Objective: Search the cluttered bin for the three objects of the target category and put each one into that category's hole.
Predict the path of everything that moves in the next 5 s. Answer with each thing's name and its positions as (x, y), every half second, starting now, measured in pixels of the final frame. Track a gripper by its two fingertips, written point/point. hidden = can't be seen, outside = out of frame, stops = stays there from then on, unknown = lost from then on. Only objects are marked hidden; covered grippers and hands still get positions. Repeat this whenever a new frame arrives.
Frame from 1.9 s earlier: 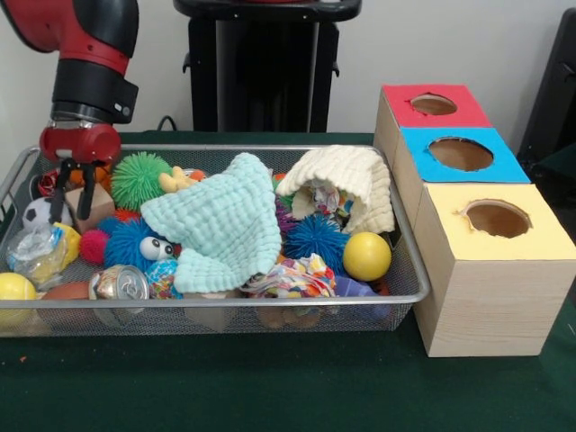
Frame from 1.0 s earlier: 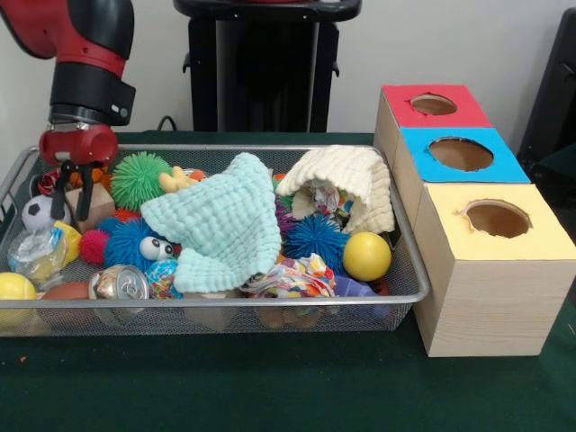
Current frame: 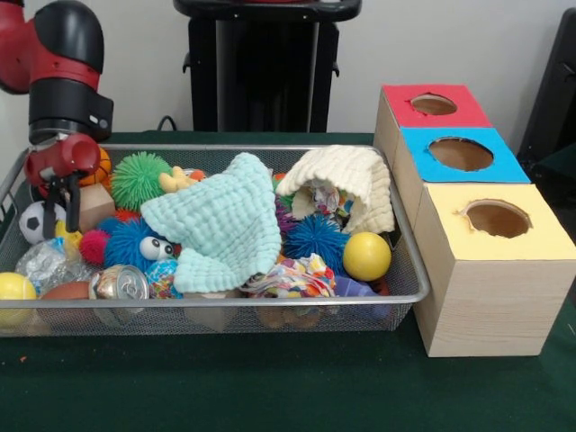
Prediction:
crushed clear plastic bottle: (52, 265) (55, 265) (57, 266) (67, 271) (71, 273) (71, 272) (64, 269) (62, 269) (85, 258) stops
yellow cheese wedge: (65, 242) (69, 242) (73, 241) (84, 236) (88, 235) (83, 238) (77, 242) (74, 242) (72, 247) stops
wooden cube: (91, 207) (93, 206) (97, 204) (107, 201) (110, 201) (107, 203) (103, 204) stops
yellow tennis ball: (11, 298) (12, 297) (14, 296) (14, 292) (19, 285) (18, 284) (15, 290) (10, 298) stops
green spiky ball: (141, 182) (142, 182) (143, 181) (150, 178) (153, 177) (151, 179) stops
small pink spiky ball: (96, 247) (98, 247) (100, 247) (108, 242) (111, 240) (108, 243) (105, 246) stops
gripper: (64, 233)/(47, 238) (65, 234)/(51, 241) (71, 235)/(58, 242) (92, 244)/(75, 249) (99, 250)/(80, 253) (96, 246)/(79, 252) (93, 234)/(77, 245) (47, 238)/(31, 253) (36, 261)/(19, 276) (96, 284)/(71, 294) (78, 248)/(45, 252)

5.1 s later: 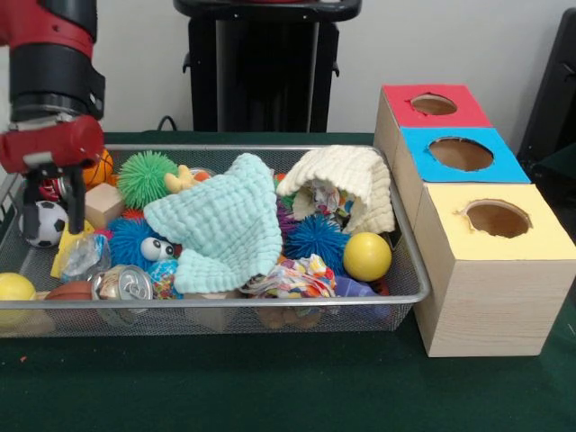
gripper: (61, 232)/(27, 236) (18, 198)/outside (107, 204)/(71, 202) (158, 193)/(124, 189) (127, 171)/(93, 164) (104, 171)/(72, 163) (132, 191)/(101, 185) (125, 203)/(94, 195) (116, 210)/(82, 202) (99, 220)/(62, 209) (80, 248)/(43, 238)

